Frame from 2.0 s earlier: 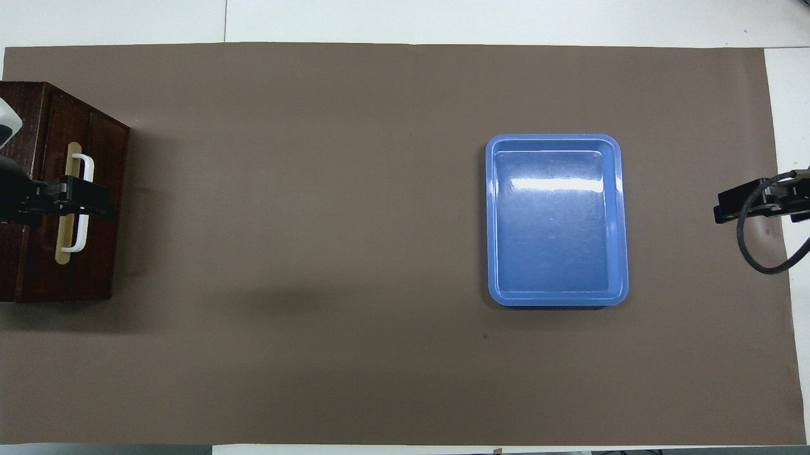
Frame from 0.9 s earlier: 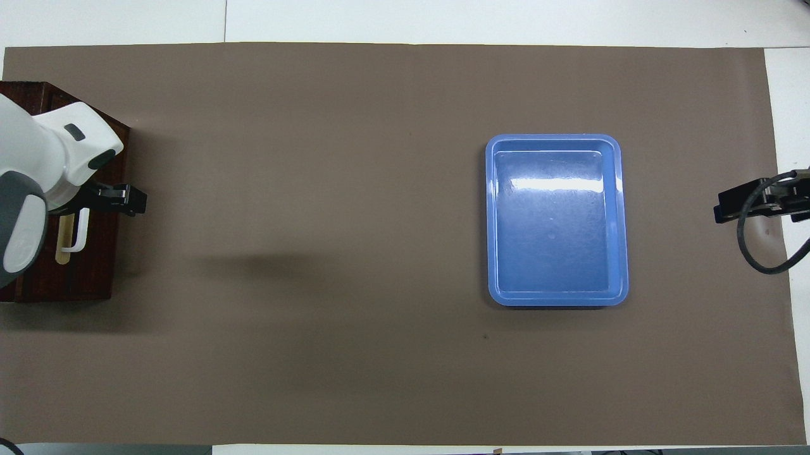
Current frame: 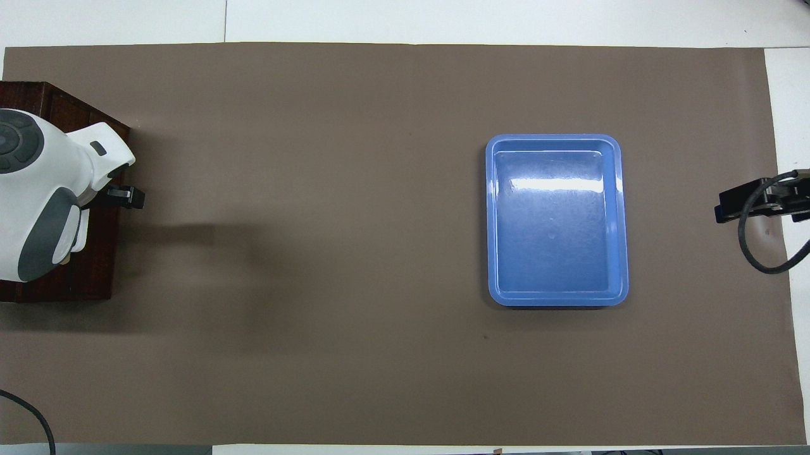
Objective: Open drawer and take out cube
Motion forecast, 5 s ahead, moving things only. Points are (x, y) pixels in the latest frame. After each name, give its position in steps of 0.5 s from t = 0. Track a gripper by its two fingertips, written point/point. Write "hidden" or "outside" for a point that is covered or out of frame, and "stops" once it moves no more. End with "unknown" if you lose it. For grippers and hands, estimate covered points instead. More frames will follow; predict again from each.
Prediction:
wooden drawer with white handle: (28, 195) (28, 195) (48, 195) (75, 195) (86, 195) stops
robot's left gripper: (127, 201)/(68, 193) (139, 207)/(83, 198) (163, 206)/(108, 195) (194, 210)/(142, 194) (204, 213)/(152, 196) (204, 194)/(146, 183) (140, 152)/(80, 174) (64, 154)/(35, 205) (79, 165)/(58, 215) (90, 171)/(73, 222) (96, 177)/(83, 221)

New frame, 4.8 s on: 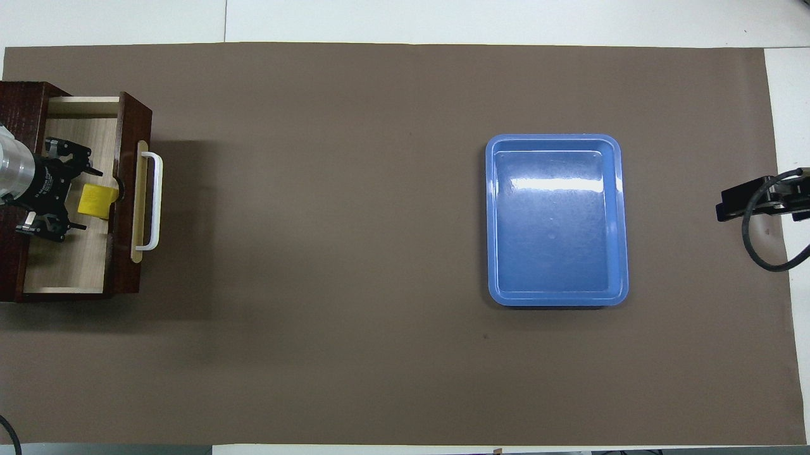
yellow cube: (96, 201) (96, 201) (81, 178) (143, 156) (249, 163) (297, 174) (305, 175) stops
robot's left gripper: (94, 173)/(79, 222) (98, 185)/(90, 214) (70, 161)/(62, 193) (141, 130)/(137, 164) (237, 146)/(241, 180) (287, 159)/(292, 193) (289, 158)/(294, 191) (289, 158)/(294, 192) (289, 159)/(294, 192) stops
robot's right gripper: (794, 212)/(723, 212) (792, 212)/(721, 214) (748, 222)/(683, 215) (625, 248)/(577, 209) (496, 246)/(466, 194) (416, 240)/(400, 185) (363, 214)/(356, 159) (336, 209)/(329, 153) (324, 214)/(318, 158) (313, 220)/(305, 164) (308, 201)/(305, 167)

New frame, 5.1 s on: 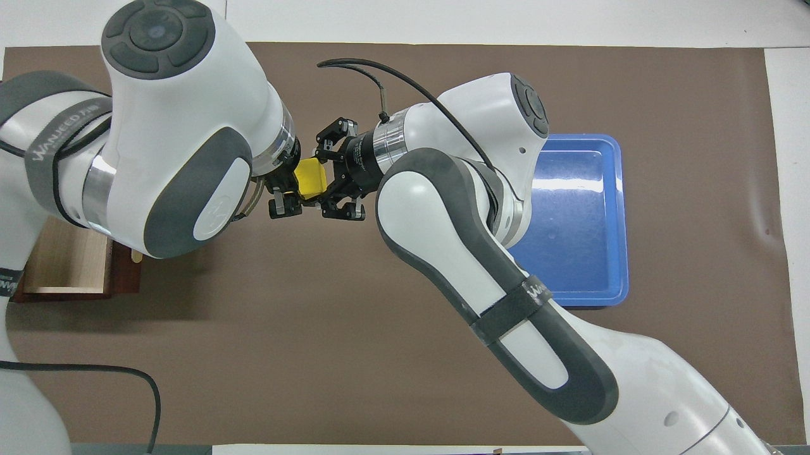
wooden drawer with white handle: (87, 195) (87, 195) (87, 195) (87, 195) (82, 195) (55, 195) (34, 195) stops
yellow cube: (309, 178) (313, 173) (362, 140) (455, 128) (540, 163) (561, 208) (577, 241) (582, 251) stops
robot's left gripper: (292, 164)/(296, 197) (290, 159)/(295, 196) (241, 142)/(242, 199) (173, 157)/(166, 210) (139, 164)/(129, 215) (108, 161)/(100, 212) (56, 160)/(47, 212) (57, 157)/(42, 210) (83, 151)/(44, 201) (95, 177)/(34, 204) (146, 183)/(82, 201)
robot's right gripper: (308, 201)/(305, 167) (308, 199)/(306, 165) (327, 183)/(326, 150) (464, 128)/(466, 96) (536, 184)/(533, 154) (571, 232)/(567, 205) (572, 254)/(568, 227) (578, 264)/(574, 238) (578, 269)/(573, 243) (579, 270)/(575, 244) (586, 277)/(579, 234)

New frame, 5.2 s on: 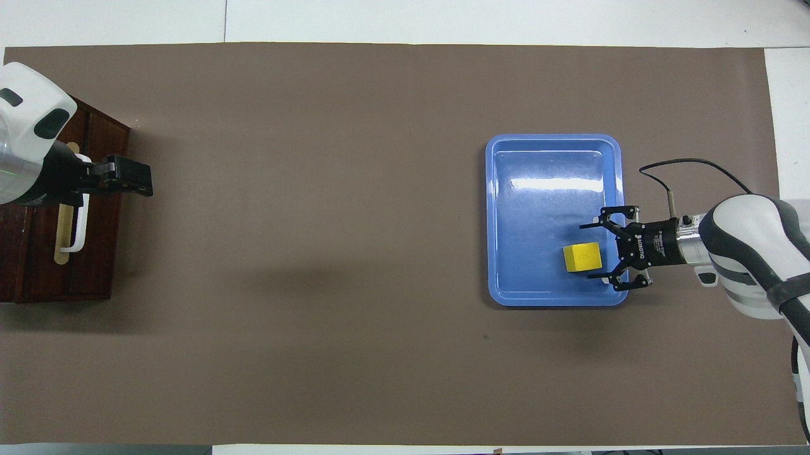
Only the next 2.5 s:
robot's left gripper: (146, 187)/(81, 197) (145, 188)/(79, 194) (145, 204)/(79, 205) (152, 207)/(87, 206) (136, 204)/(71, 206) (135, 204)/(70, 206)
robot's right gripper: (587, 273)/(580, 228) (618, 233)/(601, 182) (670, 215)/(629, 173) (749, 203)/(685, 201) (784, 192)/(712, 207) (774, 200)/(706, 214)

